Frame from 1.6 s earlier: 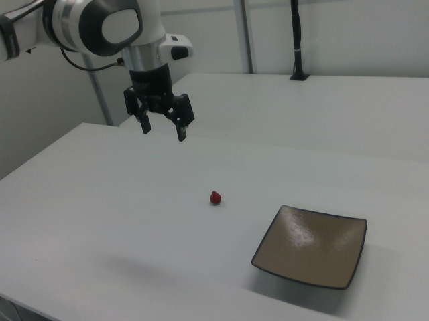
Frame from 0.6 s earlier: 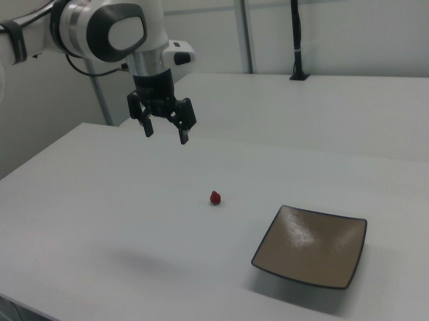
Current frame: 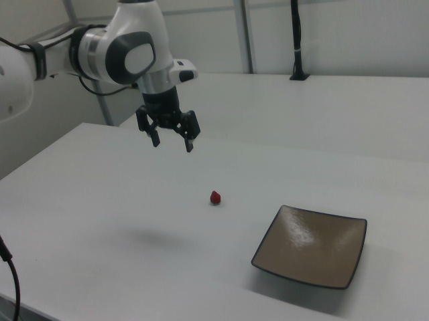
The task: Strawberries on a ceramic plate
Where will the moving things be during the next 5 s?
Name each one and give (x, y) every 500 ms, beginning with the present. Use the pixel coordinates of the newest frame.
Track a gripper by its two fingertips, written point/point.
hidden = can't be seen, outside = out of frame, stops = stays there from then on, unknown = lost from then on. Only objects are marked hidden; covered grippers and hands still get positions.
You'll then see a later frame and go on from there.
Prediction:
red strawberry: (215, 198) (215, 198) (215, 198) (215, 198) (215, 198) (215, 198) (215, 198) (215, 198) (215, 198) (215, 188) (214, 176)
gripper: (189, 150)/(159, 146) (199, 161)/(169, 156) (210, 166)/(181, 162) (219, 176)/(192, 172) (223, 185)/(196, 182) (226, 191)/(200, 189) (229, 195)/(203, 193) (228, 198)/(205, 197) (220, 201)/(210, 200) (220, 198)/(212, 198) (220, 180)/(211, 179)

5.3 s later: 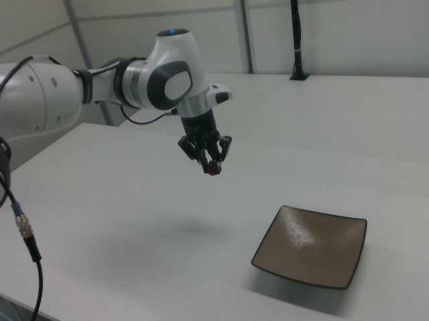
red strawberry: (213, 168) (229, 171) (252, 182) (278, 198) (291, 212) (299, 227) (306, 241) stops
gripper: (219, 172)/(209, 172) (233, 173)/(222, 173) (251, 184)/(238, 185) (280, 201)/(267, 201) (310, 225)/(297, 225) (313, 240)/(301, 240) (321, 241)/(294, 241) (319, 217)/(280, 218) (269, 168)/(230, 167) (208, 142)/(175, 136) (177, 136)/(147, 130)

